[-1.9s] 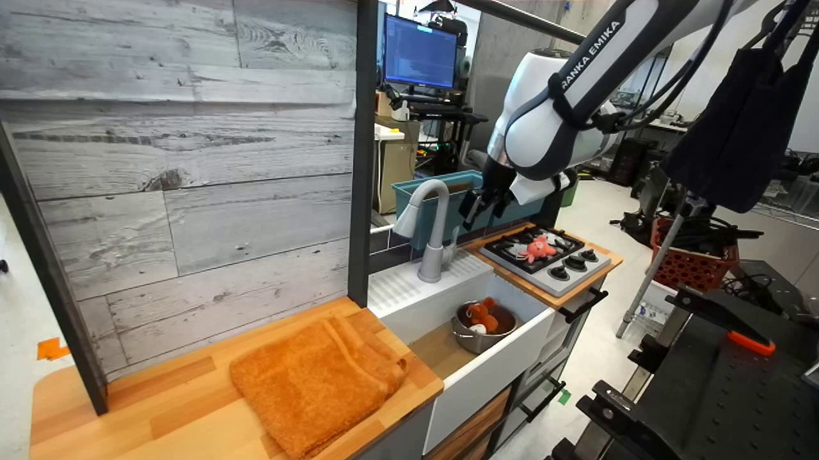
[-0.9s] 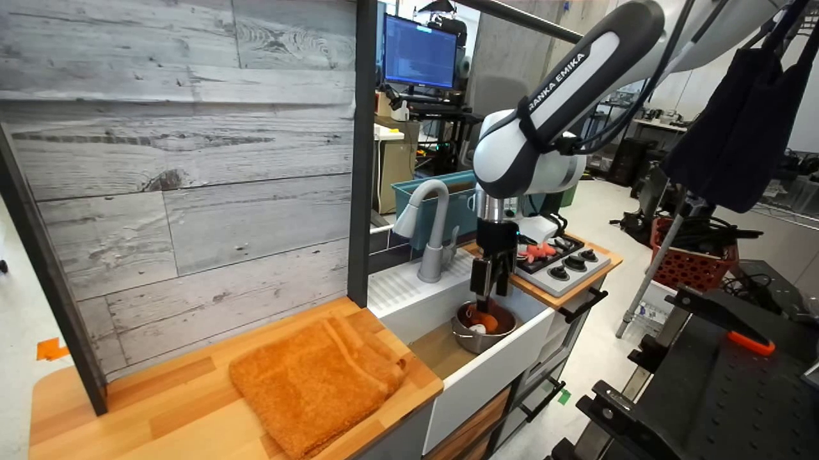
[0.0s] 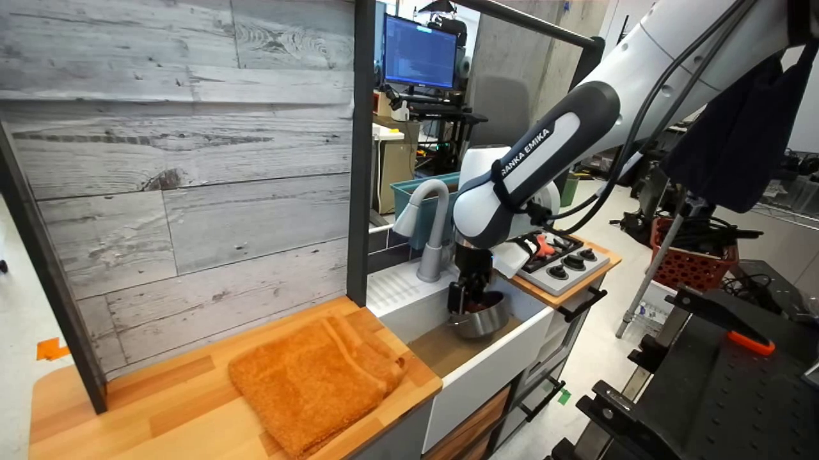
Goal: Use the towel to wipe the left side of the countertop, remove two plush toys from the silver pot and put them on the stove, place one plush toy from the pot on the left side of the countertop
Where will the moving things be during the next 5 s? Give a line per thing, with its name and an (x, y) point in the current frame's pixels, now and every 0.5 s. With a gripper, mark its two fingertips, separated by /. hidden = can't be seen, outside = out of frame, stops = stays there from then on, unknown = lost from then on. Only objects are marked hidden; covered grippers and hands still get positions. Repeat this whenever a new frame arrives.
reddish-brown plush toy: (475, 307) (476, 307) (482, 304) (491, 279) (502, 255) (527, 228) (545, 213) (541, 229) stops
gripper: (475, 305)/(460, 323) (467, 313)/(461, 319) (463, 314)/(463, 314) (466, 278)/(466, 278) (490, 244)/(490, 244) (519, 199)/(519, 200) (539, 208)/(538, 208) (540, 217)/(531, 216) (540, 220)/(519, 218) (546, 203)/(516, 205) (530, 196)/(505, 201)

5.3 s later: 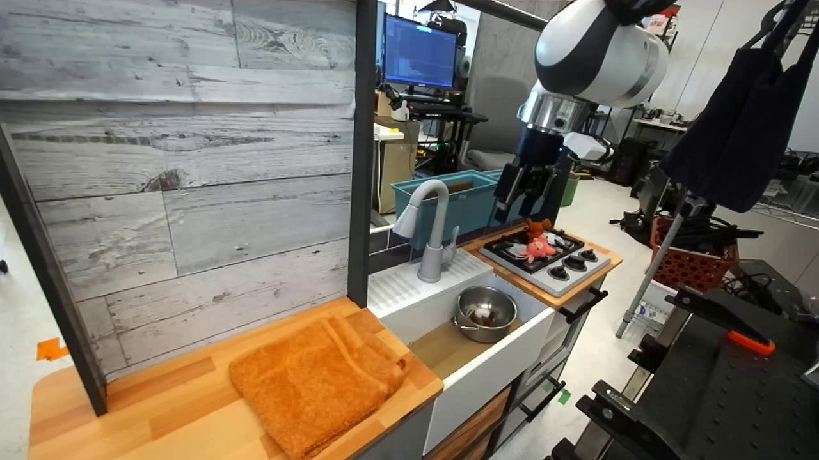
brown and white eagle plush: (482, 316) (482, 316) (482, 316) (482, 316) (482, 314) (481, 306) (490, 253) (477, 219) (398, 271) (292, 356) (232, 396)
gripper: (523, 217)/(501, 223) (510, 265)/(486, 278) (503, 287)/(478, 302) (502, 303)/(479, 318) (486, 314)/(477, 320) (482, 303)/(479, 306) (500, 253)/(497, 256) (494, 214)/(491, 215) (419, 242)/(417, 244) (288, 331)/(285, 339) (232, 399)/(225, 414)

